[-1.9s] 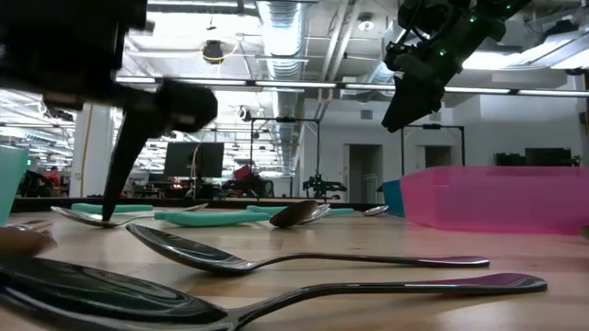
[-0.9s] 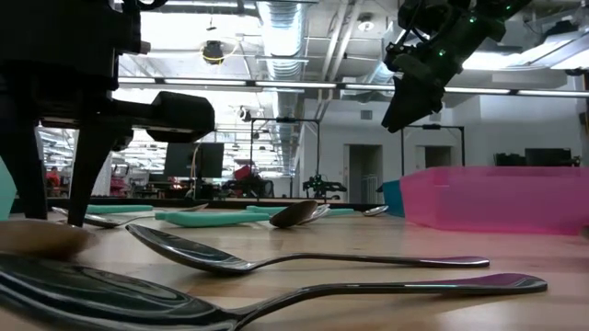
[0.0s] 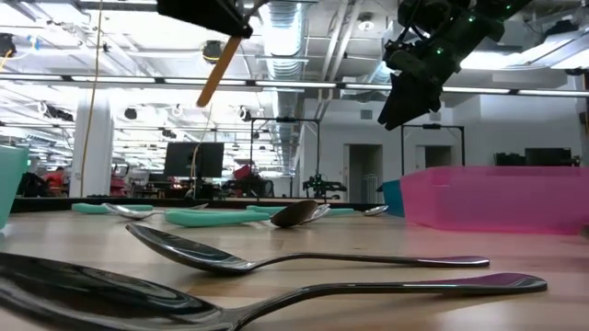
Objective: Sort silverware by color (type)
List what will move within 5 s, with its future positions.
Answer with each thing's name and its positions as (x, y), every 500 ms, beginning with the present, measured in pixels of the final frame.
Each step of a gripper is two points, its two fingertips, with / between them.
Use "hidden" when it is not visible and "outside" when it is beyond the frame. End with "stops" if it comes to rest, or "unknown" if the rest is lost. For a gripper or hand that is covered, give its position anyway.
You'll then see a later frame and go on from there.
wooden-handled spoon: (232, 48) (247, 55) (250, 77) (249, 97) (248, 97) (251, 99) (262, 96) (291, 96) (328, 116) (364, 136) (390, 151)
robot's left gripper: (243, 36)/(241, 36) (255, 42)/(255, 41) (249, 80)/(251, 80) (254, 92)/(255, 93) (252, 92)/(254, 93) (259, 91)/(260, 92) (258, 90)/(262, 92) (260, 80)/(269, 83) (262, 67)/(268, 67) (230, 25)/(233, 21) (216, 24)/(218, 20)
robot's right gripper: (377, 123)/(385, 129) (339, 71)/(345, 84) (296, 74)/(309, 84) (263, 68)/(280, 80) (244, 57)/(266, 67) (257, 64)/(259, 65) (262, 60)/(264, 60) (291, 44)/(292, 44) (336, 78)/(337, 78) (359, 112)/(360, 111) (363, 149)/(363, 148)

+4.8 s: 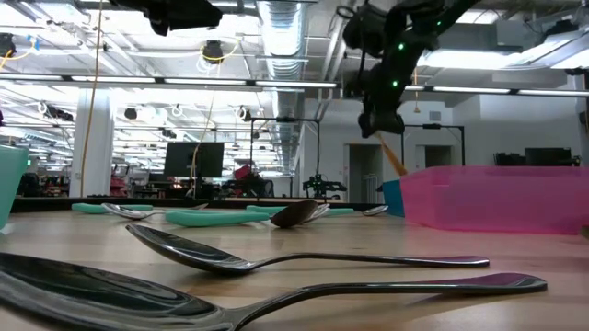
wooden-handled spoon: (386, 148) (398, 155) (410, 162) (421, 169) hidden hidden hidden hidden hidden hidden hidden
robot's left gripper: (218, 22)/(220, 17) (216, 26)/(218, 22) (216, 27)/(217, 23) (215, 30)/(216, 26) (216, 29)/(216, 24) (215, 31)/(216, 27) (215, 31)/(216, 26) (215, 30)/(216, 25) (215, 30)/(216, 25) (216, 41)/(218, 37) (217, 105)/(218, 102)
robot's right gripper: (363, 137)/(363, 135) (366, 150)/(366, 149) (384, 158)/(384, 156) (410, 169)/(410, 168) (397, 175)/(398, 174) (408, 177)/(409, 176) (425, 189)/(424, 188) (425, 195)/(425, 194) (423, 199)/(424, 194) (409, 170)/(411, 166) (396, 133)/(397, 134)

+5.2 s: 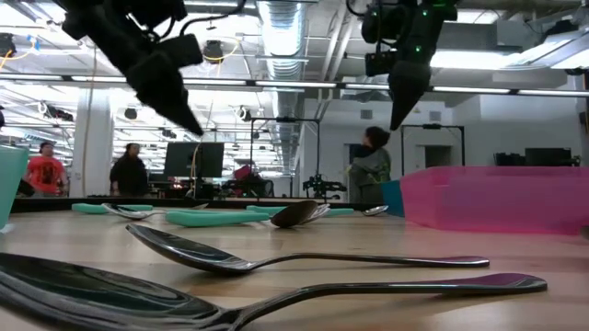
mint-handled spoon: (136, 209) (136, 209) (136, 209) (136, 209) (141, 195) (148, 177) (157, 148) (176, 77) (194, 56) (212, 70) (222, 74)
robot's left gripper: (201, 133)/(199, 131) (173, 158)/(172, 160) (163, 179)/(163, 182) (155, 199)/(154, 203) (151, 216)/(150, 218) (161, 199)/(161, 200) (179, 147)/(180, 146) (208, 53)/(208, 52) (207, 61)/(207, 61) (222, 69)/(223, 70) (233, 67)/(233, 67)
robot's right gripper: (392, 130)/(392, 131) (392, 127)/(391, 129) (392, 127)/(391, 129) (392, 127)/(391, 129) (392, 127)/(391, 129) (389, 125)/(390, 127) (361, 112)/(363, 116) (270, 15)/(275, 26) outside/(271, 8) (241, 4)/(259, 18) (241, 20)/(259, 32)

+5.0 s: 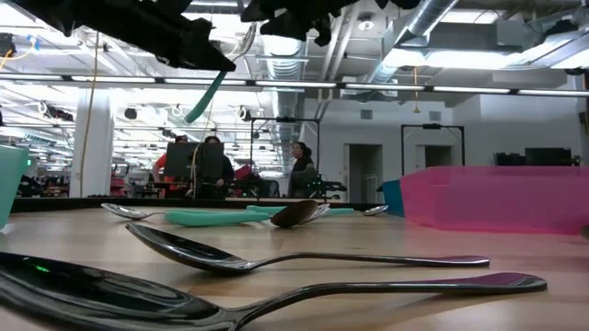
mint-handled spoon: (222, 74) (222, 73) (223, 75) (224, 72) (196, 71) (179, 71) hidden hidden hidden hidden hidden
robot's left gripper: (233, 67)/(233, 67) (236, 58)/(236, 58) (236, 58)/(238, 59) (229, 57)/(237, 55) (196, 23)/(205, 17) outside outside outside outside stops
robot's right gripper: (241, 20)/(259, 32) (245, 29)/(252, 34) (249, 31)/(249, 31) (260, 23)/(261, 23) (267, 42)/(268, 42) (170, 30)/(171, 31) outside outside outside outside outside

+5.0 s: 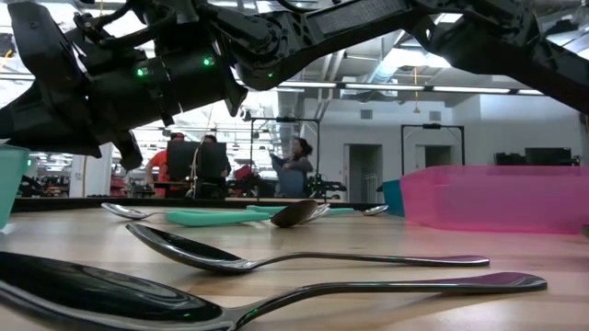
mint-handled spoon: (176, 215) (176, 215) (176, 215) (178, 215) (187, 214) (187, 213) (190, 213) (188, 205) (116, 91) hidden (5, 17)
mint green plastic bin: (9, 184) (24, 186) (29, 187) stops
robot's left gripper: outside outside outside (152, 13)/(157, 2) (152, 15)/(157, 5) stops
robot's right gripper: outside outside/(19, 143) (142, 68)/(151, 76) (137, 204)/(148, 203) (144, 195)/(155, 194) (168, 213)/(178, 211) (181, 224)/(184, 224) (172, 207)/(174, 207) (95, 84)/(98, 85) outside outside

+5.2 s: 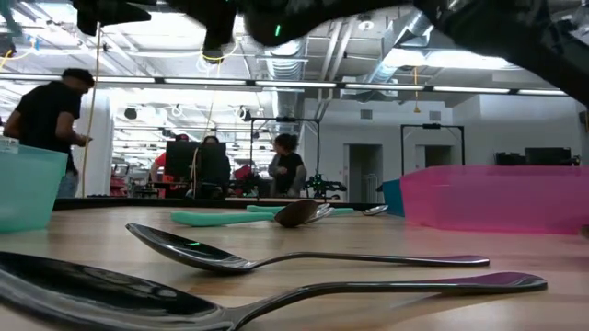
mint-handled spoon: (5, 17) (8, 102) (11, 148) (13, 161) (13, 167) (13, 169) (14, 171) (14, 172) (14, 173) (14, 192) (15, 220)

